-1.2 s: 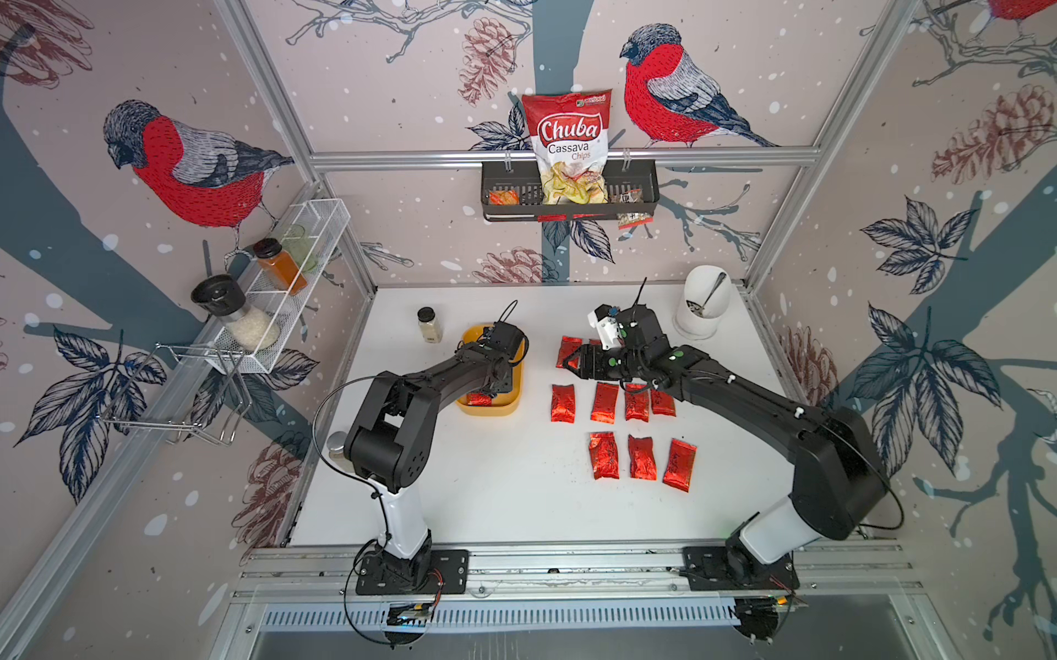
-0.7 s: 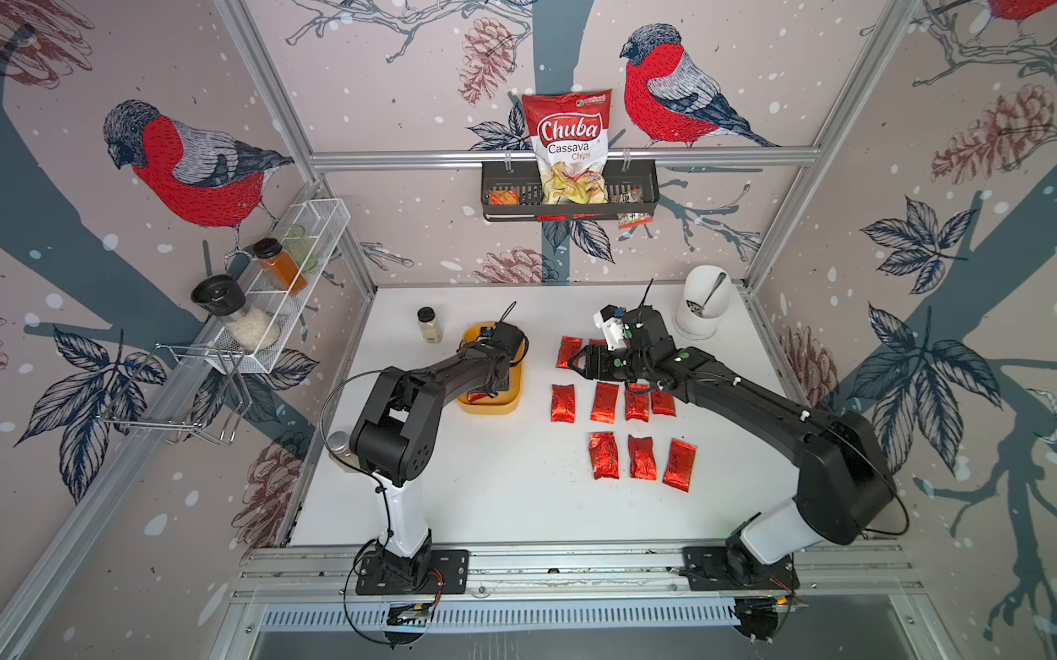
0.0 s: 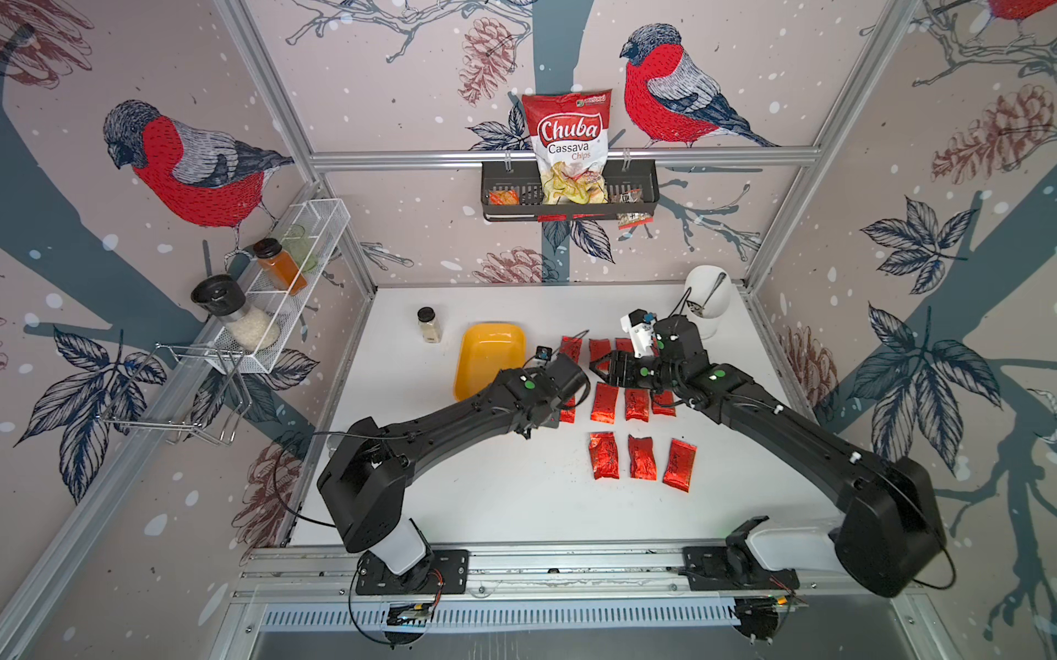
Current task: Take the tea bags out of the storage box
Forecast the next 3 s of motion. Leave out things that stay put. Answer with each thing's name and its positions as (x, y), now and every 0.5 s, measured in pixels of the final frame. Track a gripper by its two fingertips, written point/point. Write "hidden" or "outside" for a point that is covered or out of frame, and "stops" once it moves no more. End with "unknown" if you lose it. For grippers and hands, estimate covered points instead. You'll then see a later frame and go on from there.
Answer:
robot's left gripper: (533, 405)/(534, 405) (564, 450)/(565, 450) (552, 431)/(595, 441) (494, 340)/(542, 343) (396, 380)/(437, 369) (399, 385)/(438, 376) (395, 378)/(435, 368)
robot's right gripper: (591, 366)/(608, 367) (624, 379)/(642, 383) (629, 375)/(650, 380) (666, 327)/(706, 336) (716, 356)/(761, 370) (720, 376)/(762, 392) (715, 361)/(757, 376)

